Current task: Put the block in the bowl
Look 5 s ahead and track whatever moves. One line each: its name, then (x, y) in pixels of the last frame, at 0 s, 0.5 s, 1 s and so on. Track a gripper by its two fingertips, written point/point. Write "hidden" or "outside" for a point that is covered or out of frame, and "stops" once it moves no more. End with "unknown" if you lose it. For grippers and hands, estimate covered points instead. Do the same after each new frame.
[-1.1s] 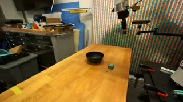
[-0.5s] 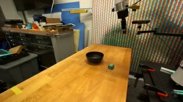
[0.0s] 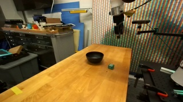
green block: (111, 67) (111, 67) (111, 67) (111, 67) (111, 67) (111, 66) (111, 66) (109, 63) (107, 56) (103, 48) (97, 49)
gripper: (121, 34)/(118, 38) (116, 44)/(111, 50) (113, 52)/(108, 57) (113, 59)/(108, 64) (114, 63)/(110, 69) (115, 64)/(111, 70) (112, 65)/(110, 68) (110, 64)/(108, 66) (109, 56)/(106, 58) (104, 47)/(102, 49) (98, 47)/(96, 49)

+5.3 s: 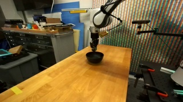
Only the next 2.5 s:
green block: (94, 49) (93, 54) (92, 58) stops
gripper: (95, 50)/(94, 51) (94, 53)/(92, 55) (94, 56)/(92, 59) (94, 54)/(92, 58) (94, 49)/(92, 52) (95, 44)/(92, 47)

